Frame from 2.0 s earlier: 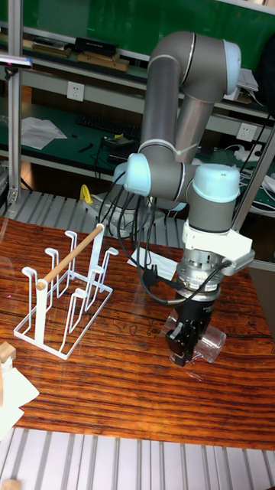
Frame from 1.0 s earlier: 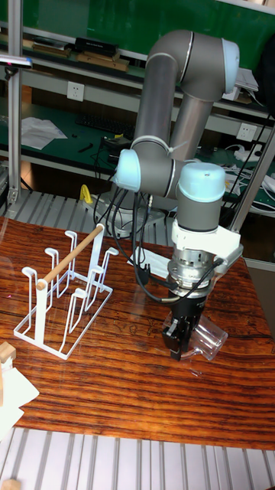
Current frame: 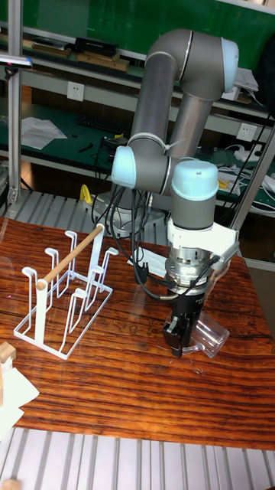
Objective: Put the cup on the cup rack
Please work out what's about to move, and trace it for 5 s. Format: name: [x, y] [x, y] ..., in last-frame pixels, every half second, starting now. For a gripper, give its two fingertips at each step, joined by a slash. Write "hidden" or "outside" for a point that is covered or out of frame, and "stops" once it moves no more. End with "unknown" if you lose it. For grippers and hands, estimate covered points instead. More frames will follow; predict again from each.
clear plastic cup with handle: [198, 330] [199, 330] [200, 330] [202, 330] [203, 329] [205, 329] [209, 328] [209, 325] [208, 322] [207, 319] [210, 317]
black two-finger gripper: [176, 356]/[180, 350] [177, 355]/[181, 350] [179, 355]/[182, 349] [180, 354]/[183, 349] [181, 352]/[184, 347] [181, 350]/[185, 345] [183, 347]/[188, 342] [183, 341]/[188, 337] [182, 334]/[186, 330] [181, 328]/[186, 324] [183, 327]/[188, 323]

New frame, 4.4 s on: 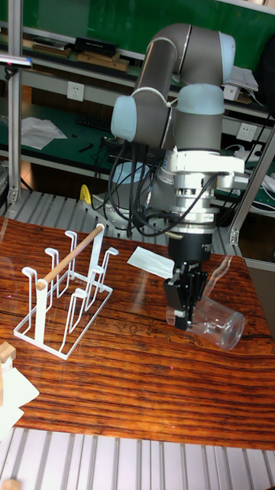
clear plastic cup with handle: [206, 319] [209, 318] [213, 316] [213, 313] [211, 306] [208, 299] [211, 299] [215, 300] [211, 301] [205, 301] [199, 302]
black two-finger gripper: [180, 329]/[185, 325] [183, 327]/[188, 323] [185, 326]/[190, 322] [187, 323]/[192, 319] [191, 319]/[194, 315] [194, 314]/[196, 310] [198, 315]/[200, 310] [203, 316]/[205, 312] [199, 316]/[201, 312] [192, 316]/[194, 312] [186, 316]/[188, 312]

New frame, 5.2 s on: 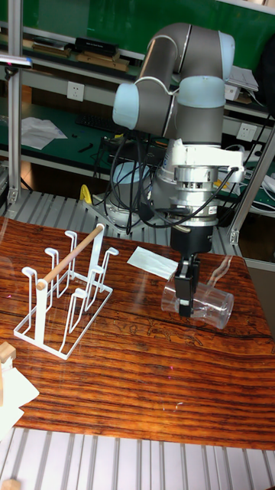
clear plastic cup with handle: [198, 302] [194, 298] [191, 291] [186, 271] [173, 261] [162, 255] [154, 255] [150, 254] [152, 252] [154, 250] [152, 253]
black two-finger gripper: [184, 316]/[186, 312] [179, 312]/[182, 307] [174, 304]/[178, 300] [166, 287]/[170, 283] [153, 279]/[156, 274] [141, 274]/[145, 269] [134, 274]/[138, 269] [131, 273]/[134, 268] [133, 271]/[136, 266] [135, 268]/[138, 264] [132, 271]/[136, 266]

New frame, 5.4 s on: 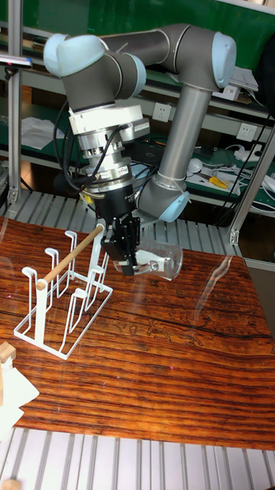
clear plastic cup with handle: [148, 258] [143, 264] [139, 264] [135, 264] [132, 265] [130, 267] [139, 269] [144, 272] [141, 277] [135, 281] [130, 283]
white wire cup rack with wooden handle: [67, 294] [67, 294] [66, 295] [64, 297] stops
black two-finger gripper: [128, 275]/[132, 270] [119, 280]/[124, 276] [114, 280]/[119, 276] [109, 281]/[114, 277] [105, 282]/[110, 278] [102, 283]/[108, 279] [110, 284]/[116, 280] [114, 286]/[120, 282] [110, 293]/[116, 290] [104, 297]/[110, 293] [98, 299]/[104, 295]

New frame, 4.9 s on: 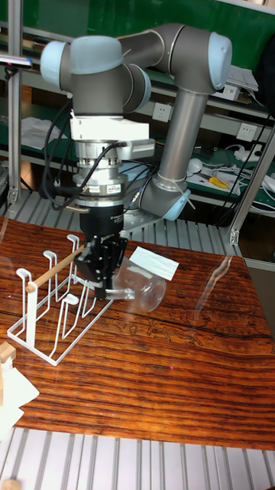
clear plastic cup with handle: [131, 282] [124, 285] [121, 287] [121, 288] [124, 291] [120, 294] [114, 297] [113, 297] [118, 294] [122, 291] [120, 289]
black two-finger gripper: [100, 299]/[106, 295] [92, 299]/[98, 295] [87, 299]/[93, 296] [87, 301]/[93, 297] [89, 304]/[96, 300] [84, 307]/[91, 304] [78, 311]/[85, 307] [77, 311]/[84, 307] [80, 307]/[88, 304] [84, 304]/[92, 301] [81, 302]/[89, 299]

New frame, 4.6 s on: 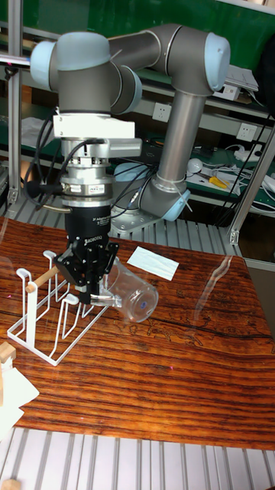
clear plastic cup with handle: [123, 290] [120, 289] [116, 287] [114, 286] [116, 286] [119, 287] [118, 290] [116, 294] [114, 299] [113, 301] [112, 303]
black two-finger gripper: [85, 303]/[92, 300] [81, 302]/[88, 299] [76, 300]/[84, 297] [73, 299]/[81, 296] [75, 299]/[83, 296] [77, 300]/[85, 297] [75, 303]/[84, 300] [73, 309]/[82, 306] [71, 314]/[80, 311] [69, 315]/[78, 313] [68, 316]/[77, 313]

